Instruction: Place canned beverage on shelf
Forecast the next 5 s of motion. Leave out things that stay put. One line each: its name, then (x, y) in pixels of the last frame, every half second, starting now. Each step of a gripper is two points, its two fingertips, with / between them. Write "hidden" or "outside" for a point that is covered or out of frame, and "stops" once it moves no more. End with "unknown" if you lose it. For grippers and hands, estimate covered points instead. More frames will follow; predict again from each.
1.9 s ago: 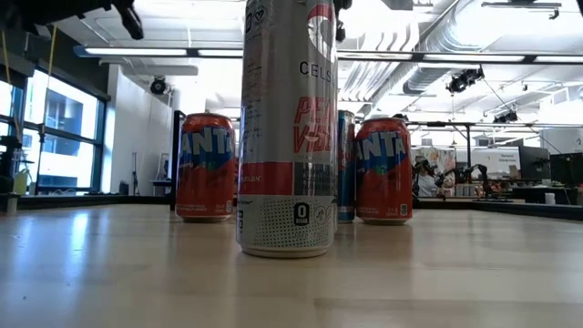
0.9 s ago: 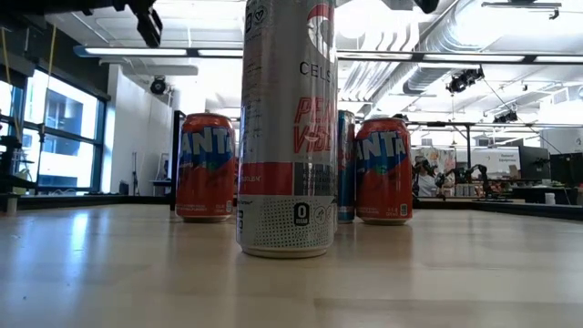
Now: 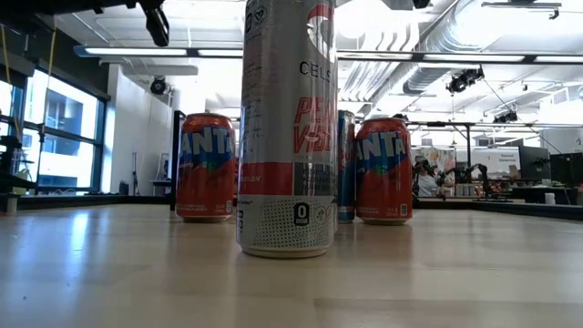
orange Fanta can: (205, 168) (205, 168) (205, 168) (205, 168) (205, 168) (205, 168) (205, 168) (205, 168) (223, 128) hidden hidden
robot's left gripper: outside outside outside (225, 58)/(218, 29) (223, 114)/(214, 99) (221, 136)/(209, 128) (215, 139)/(202, 132) (216, 139)/(205, 133) (204, 130)/(193, 124) (264, 28)/(271, 18) (268, 95)/(279, 93)

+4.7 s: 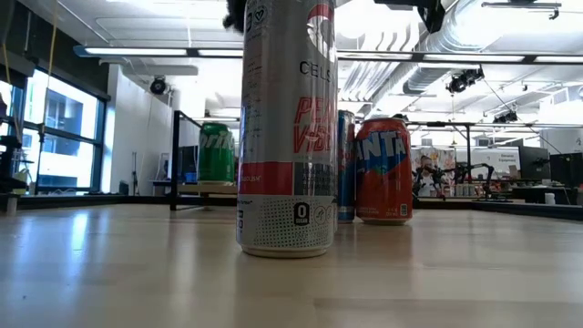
robot's left gripper: (265, 50)/(275, 44) (267, 112)/(279, 110) (259, 130)/(271, 130) (259, 130)/(272, 130) (257, 131)/(272, 130) (258, 130)/(270, 131) (276, 129)/(281, 125) (276, 129)/(277, 126) (277, 128)/(278, 125) (278, 134)/(279, 131) (278, 136)/(280, 133)
robot's right gripper: outside (364, 3)/(364, 3) (361, 9)/(361, 9) (361, 9)/(361, 9) (363, 12)/(363, 12) (365, 17)/(365, 17) stops

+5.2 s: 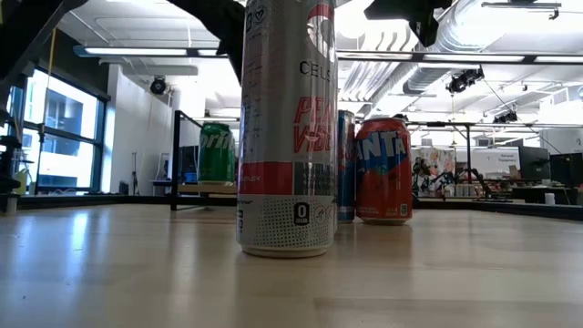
robot's left gripper: (274, 141)/(277, 137) (272, 124)/(275, 120) (269, 46)/(267, 15) (223, 40)/outside (204, 36)/outside (208, 43)/outside (217, 58)/(213, 24) (223, 36)/(224, 27) outside outside outside
robot's right gripper: (366, 17)/(366, 17) (366, 17)/(366, 17) (360, 31)/(360, 31) (323, 39)/(323, 39) (312, 8)/(312, 8) (311, 5)/(311, 5) (311, 6)/(311, 6) (312, 27)/(312, 27) (299, 105)/(299, 105) (293, 147)/(293, 147) (298, 151)/(298, 151)

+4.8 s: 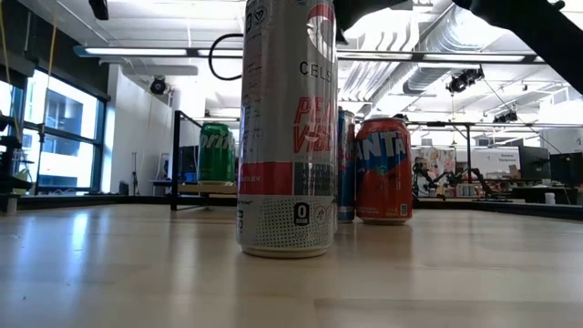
robot's right gripper: (300, 152)/(300, 152) (287, 147)/(287, 147) (268, 139)/(268, 139) (259, 148)/(259, 148) (266, 149)/(266, 149) (256, 149)/(256, 149) (247, 138)/(247, 138) (245, 131)/(245, 131) (236, 108)/(236, 108) (270, 82)/(270, 82) (295, 73)/(295, 73)

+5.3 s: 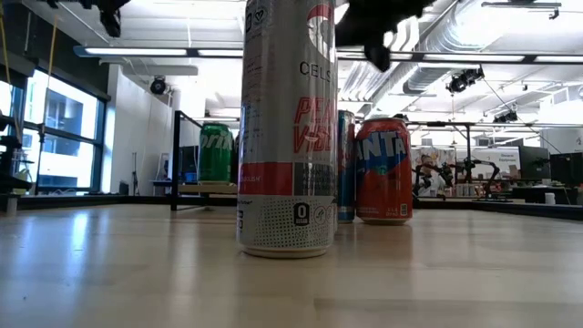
robot's left gripper: outside (179, 4)/(179, 4) outside outside stops
robot's right gripper: (324, 45)/(324, 45) outside (353, 1)/(353, 1) outside (351, 9)/(351, 9) (351, 9)/(351, 9) (351, 9)/(351, 9) (351, 9)/(351, 9) (351, 9)/(351, 9) (348, 5)/(355, 32) (346, 4)/(359, 40)

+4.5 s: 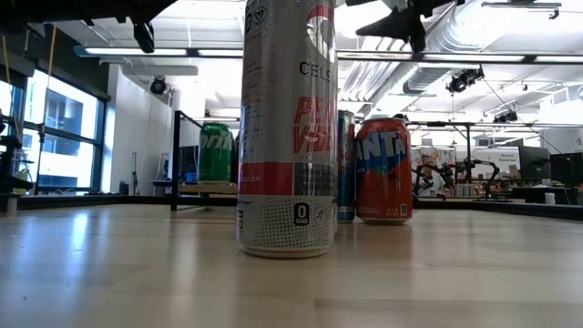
orange Fanta can: (383, 170) (383, 170) (383, 170) (383, 170) (383, 170) (397, 148) (425, 108) (404, 54) (339, 10) (335, 7) (330, 4)
robot's right gripper: (348, 5)/(355, 32) (346, 4)/(359, 40) (352, 22)/(357, 62) (382, 115)/(381, 131) (380, 147)/(379, 156) (385, 144)/(385, 153) (441, 73)/(433, 91) (387, 3)/(394, 33) outside/(345, 8) outside/(341, 5) outside/(340, 6)

